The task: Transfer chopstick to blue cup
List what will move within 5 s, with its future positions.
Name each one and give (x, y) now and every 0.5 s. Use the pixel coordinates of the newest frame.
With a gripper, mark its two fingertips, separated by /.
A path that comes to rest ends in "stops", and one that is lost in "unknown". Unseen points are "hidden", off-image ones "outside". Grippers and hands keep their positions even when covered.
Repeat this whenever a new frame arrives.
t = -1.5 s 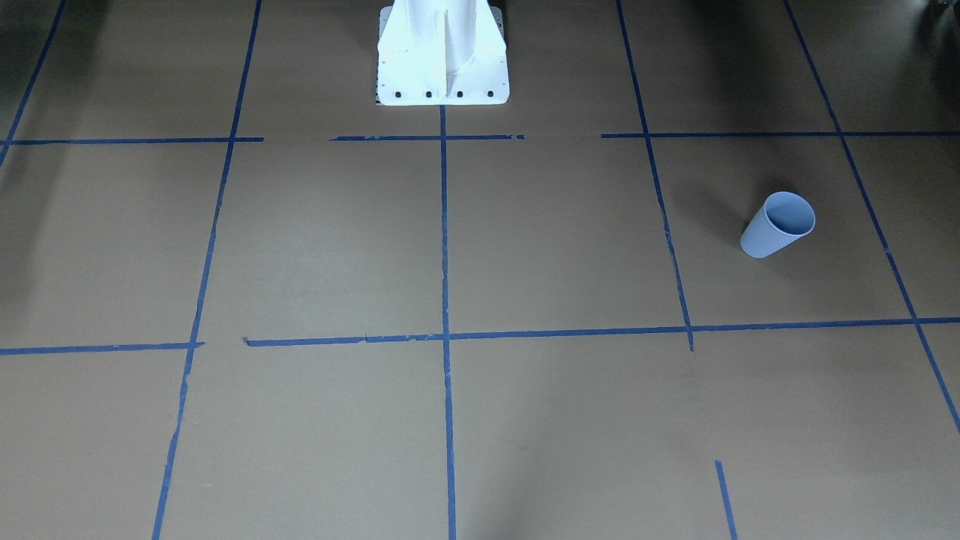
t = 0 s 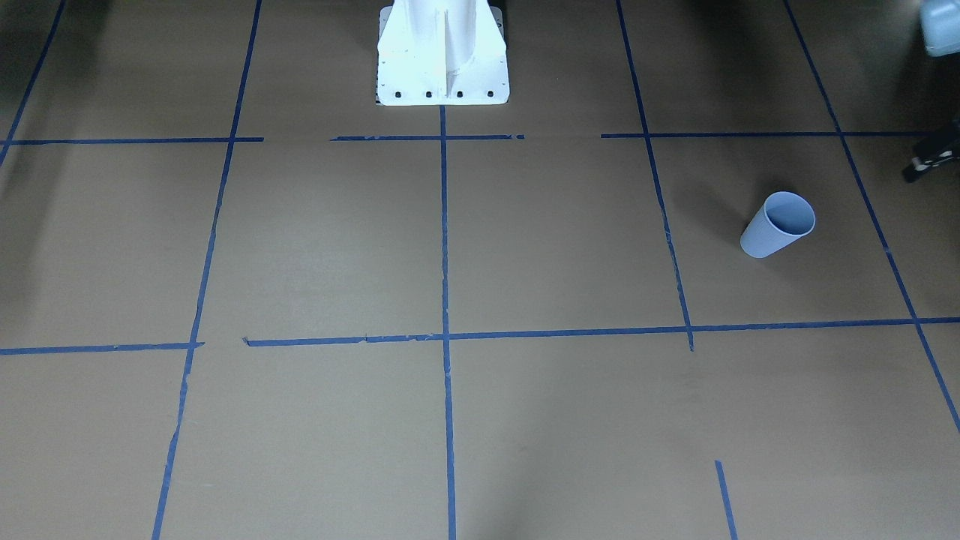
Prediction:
blue cup: (777, 225) (777, 225) (777, 225) (772, 222) (742, 210) (631, 215) (520, 220) (445, 224) stops
robot's left gripper: (958, 181)/(906, 178) (870, 211)/(822, 208) (828, 219)/(785, 216) (805, 223)/(784, 222) (767, 207)/(765, 207) (614, 200)/(611, 200) (486, 216)/(484, 216) (469, 215)/(467, 215) (488, 212)/(450, 213) (551, 209)/(491, 208) (690, 212)/(625, 205)

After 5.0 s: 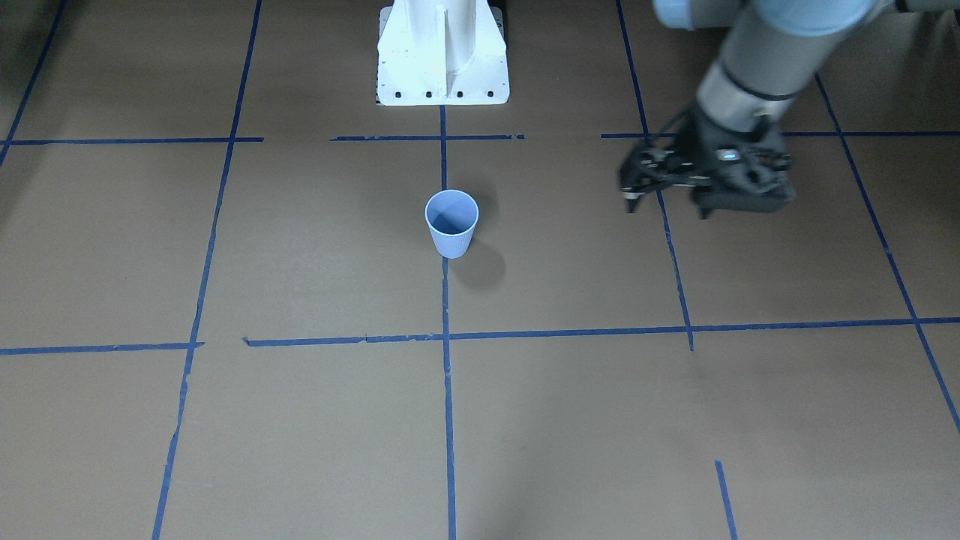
pink chopstick: hidden hidden hidden hidden hidden hidden hidden hidden hidden (211, 202) (279, 194)
robot's left gripper: (695, 212)/(630, 205) (820, 213)/(749, 202) (836, 212)/(763, 201) (837, 212)/(764, 201) (836, 212)/(763, 202) (833, 210)/(760, 200) (833, 205)/(760, 196) (841, 200)/(769, 191) (900, 217)/(824, 204) outside/(927, 216) outside
robot's right gripper: outside outside outside outside outside outside outside outside outside outside (323, 193)/(315, 193)

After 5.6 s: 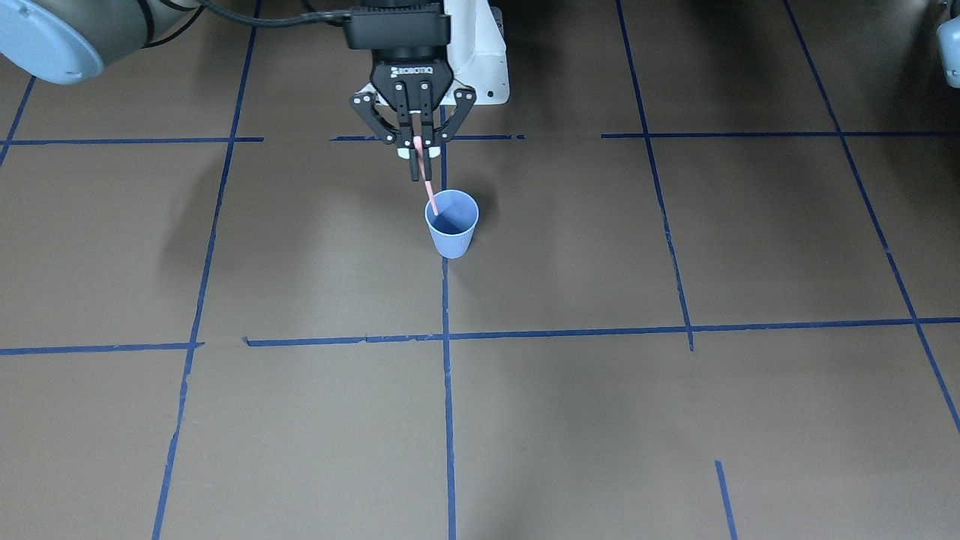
pink chopstick: (426, 175) (439, 174) (446, 180) (443, 203) (440, 227) stops
robot's right gripper: (434, 166)/(427, 167) (458, 159)/(451, 159) (466, 162)/(449, 162) (488, 142)/(418, 145) (337, 159)/(257, 160) (42, 193)/outside outside outside outside outside outside

